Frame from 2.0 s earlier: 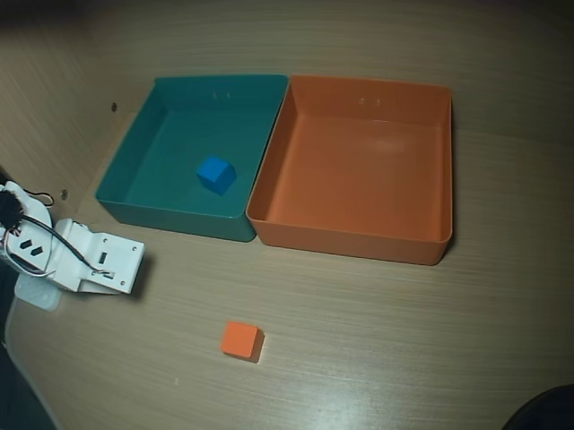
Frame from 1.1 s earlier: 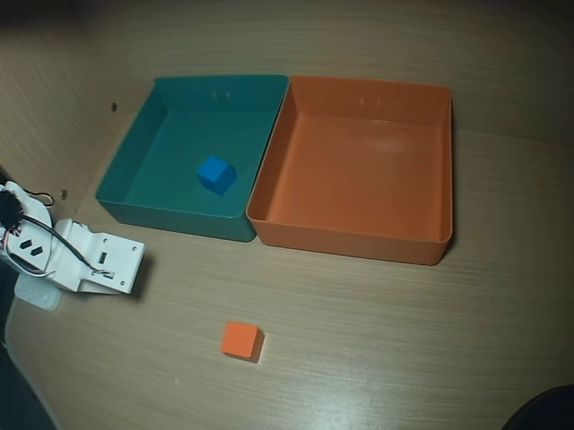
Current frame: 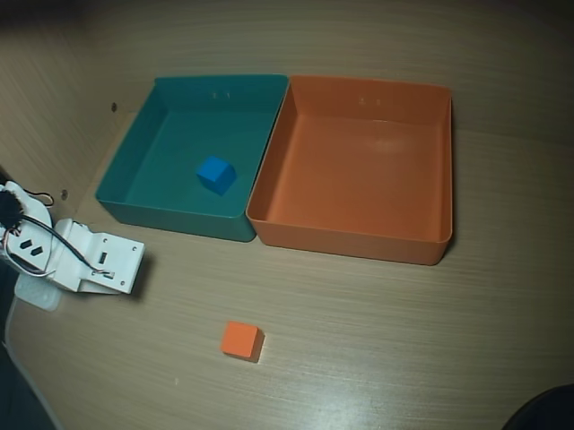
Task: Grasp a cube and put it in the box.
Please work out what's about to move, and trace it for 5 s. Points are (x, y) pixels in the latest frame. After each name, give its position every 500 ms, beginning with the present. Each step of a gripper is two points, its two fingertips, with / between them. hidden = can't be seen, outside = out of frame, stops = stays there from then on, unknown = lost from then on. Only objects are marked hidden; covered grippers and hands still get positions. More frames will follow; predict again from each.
gripper: (123, 295)/(123, 295) (123, 295)/(123, 295) (123, 295)/(123, 295) (108, 273)/(108, 273) (109, 248)/(109, 248) (157, 281)/(157, 281) (206, 336)/(206, 336) (227, 355)/(227, 355) (228, 357)/(242, 308) (222, 353)/(247, 264) (243, 372)/(266, 288)

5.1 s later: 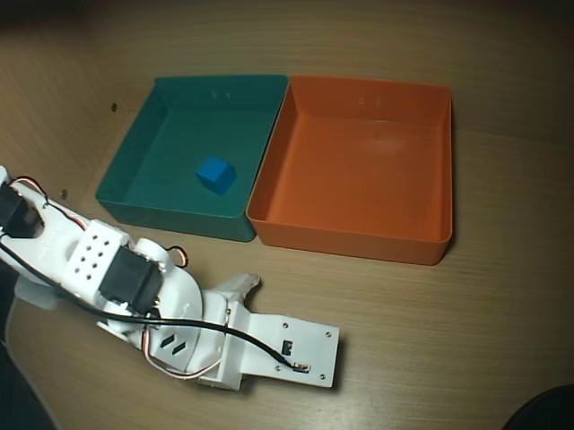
orange cube: hidden hidden hidden hidden (258, 295) (267, 179) (302, 123) (330, 142) (336, 167) (338, 176) (340, 181)
gripper: (243, 374)/(266, 291) (248, 376)/(268, 304) (252, 378)/(260, 350) (266, 380)/(275, 349) (276, 314)/(284, 278) (290, 210)/(290, 179) (328, 117)/(324, 87) (352, 167)/(347, 141) (354, 187)/(349, 163) (354, 189)/(345, 151) (348, 185)/(334, 122)

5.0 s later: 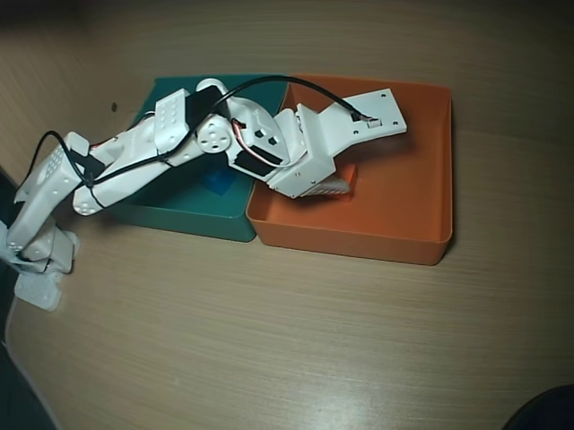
gripper: (348, 185)/(334, 122) (350, 172)/(335, 108) (356, 167)/(344, 116) (357, 166)/(357, 166) (340, 172)/(340, 171) (170, 287)/(170, 287) (113, 308)/(113, 308) (127, 309)/(127, 309) (115, 305)/(115, 305) stops

